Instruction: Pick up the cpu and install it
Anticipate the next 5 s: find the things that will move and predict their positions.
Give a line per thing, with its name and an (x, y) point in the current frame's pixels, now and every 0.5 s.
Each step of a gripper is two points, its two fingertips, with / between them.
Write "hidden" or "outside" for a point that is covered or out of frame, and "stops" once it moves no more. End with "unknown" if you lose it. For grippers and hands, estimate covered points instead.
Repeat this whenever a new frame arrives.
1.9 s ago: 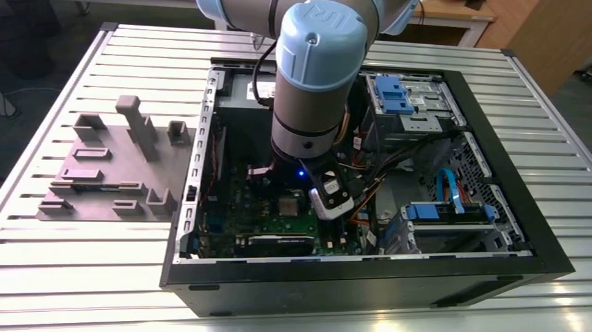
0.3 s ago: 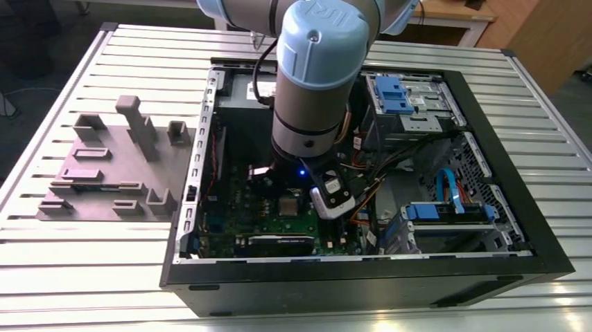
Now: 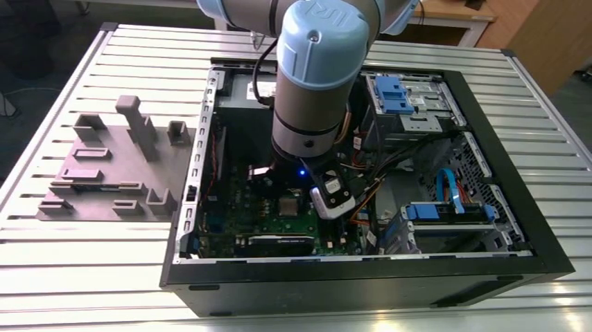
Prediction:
gripper: (305, 209)/(280, 209) (305, 209)/(280, 209) (307, 208)/(278, 208) (306, 206)/(278, 206) (299, 205)/(285, 205) (294, 205)/(290, 205) (292, 205)/(292, 205) (292, 205)/(292, 205) (292, 205)/(292, 205) (292, 205)/(292, 205) (293, 200)/(292, 200)

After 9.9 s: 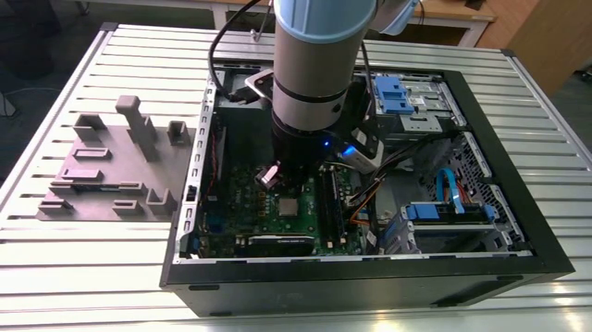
gripper: (296, 196)/(296, 196) (296, 196)/(296, 196) (296, 196)/(296, 196) (295, 188)/(295, 188) (290, 186)/(290, 186) (289, 185)/(289, 185) (288, 186)/(288, 186) (290, 187)/(290, 187) (298, 186)/(297, 186) (304, 183)/(304, 183) (304, 181)/(304, 181)

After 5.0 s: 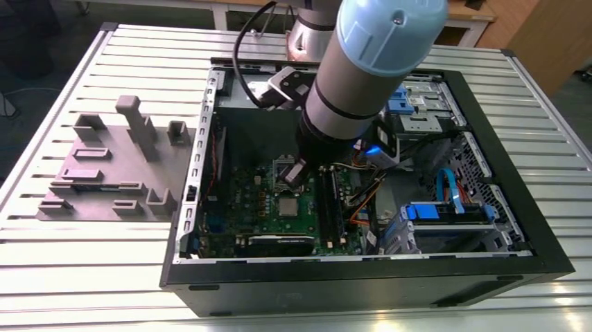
gripper: (304, 181)/(304, 181) (304, 182)/(304, 182) (307, 178)/(307, 178) (308, 172)/(308, 172) (309, 173)/(309, 173) (310, 173)/(310, 173) (310, 171)/(310, 171) (310, 171)/(310, 171) (310, 170)/(310, 170) (311, 168)/(311, 168) (312, 165)/(312, 166)

